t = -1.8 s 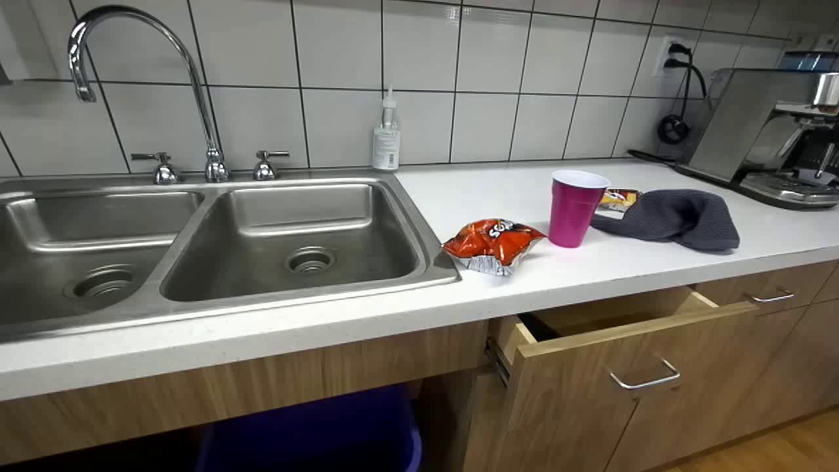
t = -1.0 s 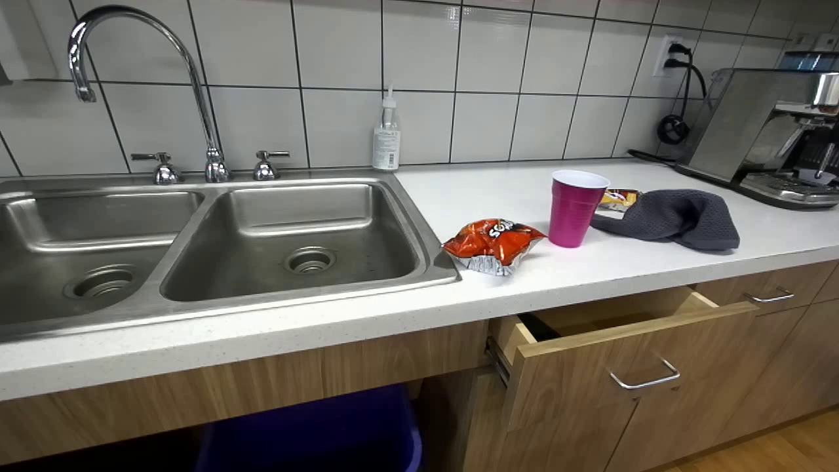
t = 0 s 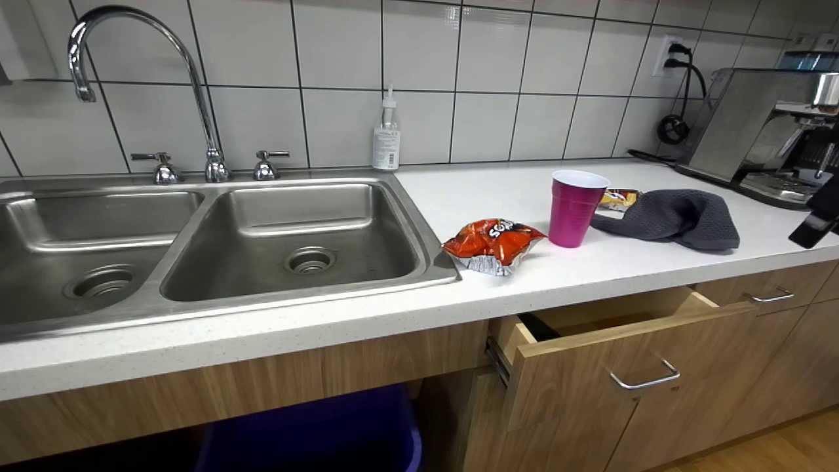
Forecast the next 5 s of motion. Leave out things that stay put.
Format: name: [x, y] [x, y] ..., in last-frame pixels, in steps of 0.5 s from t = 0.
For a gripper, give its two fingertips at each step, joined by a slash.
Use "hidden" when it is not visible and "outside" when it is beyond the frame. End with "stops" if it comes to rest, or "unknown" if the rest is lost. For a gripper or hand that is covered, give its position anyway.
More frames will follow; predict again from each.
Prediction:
gripper: [838, 234]/[804, 245] [782, 281]/[742, 291] [751, 309]/[709, 319] [733, 309]/[693, 320] [706, 304]/[667, 315] [697, 305]/[659, 317] [692, 309]/[654, 320] [688, 308]/[649, 319] [684, 305]/[645, 316] [684, 310]/[644, 321] [688, 313]/[647, 324]

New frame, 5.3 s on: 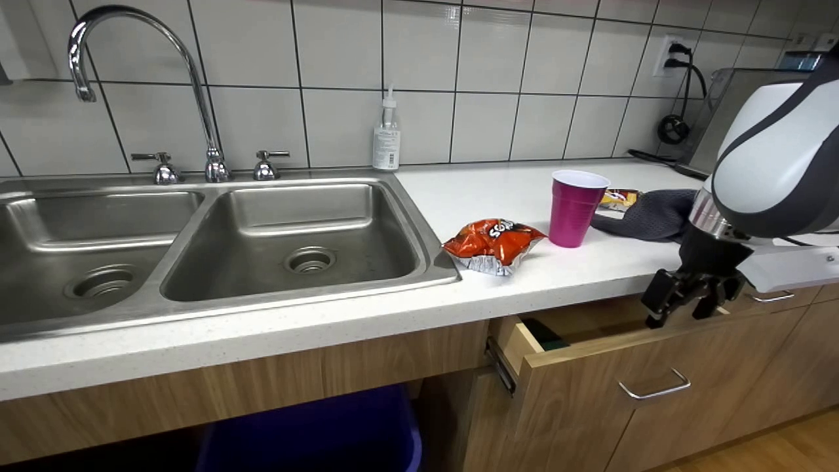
wooden drawer: [610, 328] [622, 340] [643, 361] [657, 376] [665, 384] stops
dark green scouring pad: [547, 341] [559, 354] [578, 377] [591, 392] [599, 401] stops
gripper: [696, 320]/[655, 331] [712, 332]/[669, 343] [745, 356]/[703, 370] [778, 380]/[735, 398] [781, 372]/[740, 391] [784, 319]/[742, 336] [789, 271]/[744, 285] [775, 233]/[733, 247] [761, 199]/[719, 210] [749, 175]/[707, 184] [739, 154]/[694, 158]

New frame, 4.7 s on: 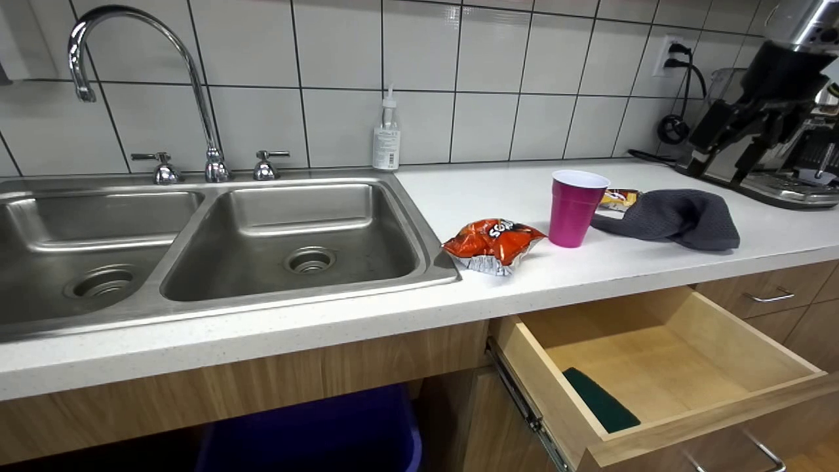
gripper: [740, 169]/[697, 176] [745, 142]/[699, 144] [749, 139]/[702, 140] [749, 139]/[702, 140] [749, 139]/[702, 140] [749, 139]/[702, 141] [748, 138]/[700, 138] [735, 135]/[685, 133] [711, 138]/[663, 134] [695, 145]/[646, 139] [678, 150]/[631, 141]

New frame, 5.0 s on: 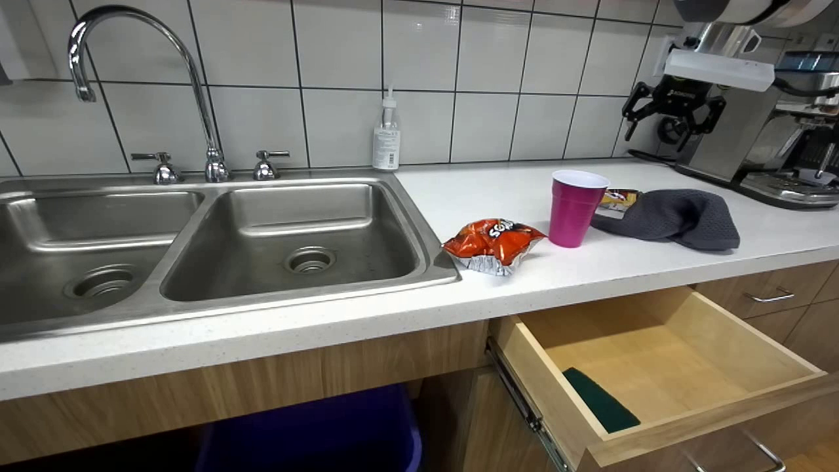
gripper: [678, 150]/[631, 141] [676, 149]/[629, 140] [674, 157]/[627, 146] [667, 171]/[621, 158] [659, 176]/[617, 161] [653, 182]/[613, 167] [646, 188]/[609, 173] [641, 195]/[606, 180] [637, 199]/[603, 185] [627, 198]/[610, 191] [619, 195]/[619, 195]

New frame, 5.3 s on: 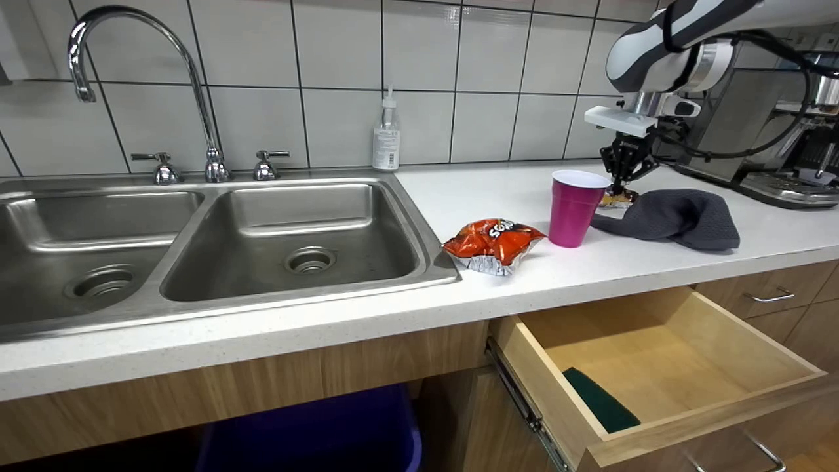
yellow and brown Fritos bag: [612, 199] [612, 188] [613, 173] [618, 162] [642, 160] [667, 160] [693, 168] [711, 179] [720, 198] [730, 221] [742, 250]
gripper: [619, 195]/[619, 195] [620, 184]/[619, 184] [622, 168]/[622, 168] [628, 156]/[627, 156] [647, 151]/[646, 151] [684, 153]/[684, 153] [711, 159]/[710, 159] [731, 171]/[730, 171] [741, 187]/[740, 187] [748, 212]/[747, 211] [759, 241]/[758, 241]

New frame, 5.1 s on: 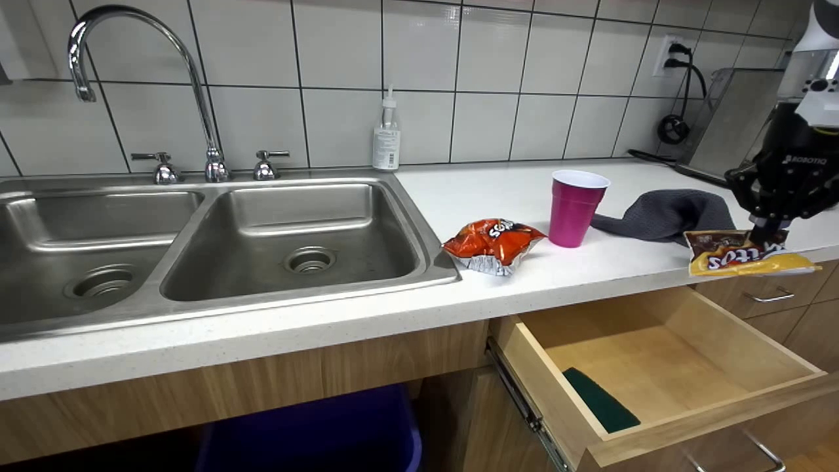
yellow and brown Fritos bag: [743, 254] [752, 282] [745, 305] [722, 334] [691, 368] stops
gripper: [761, 244]/[760, 244] [770, 270]/[769, 270] [762, 293]/[761, 293] [746, 311]/[745, 311] [755, 312]/[727, 312] [769, 289]/[706, 289] [764, 267]/[702, 268] [764, 267]/[702, 268] [764, 267]/[702, 268] [764, 267]/[702, 268] [743, 256]/[686, 259]

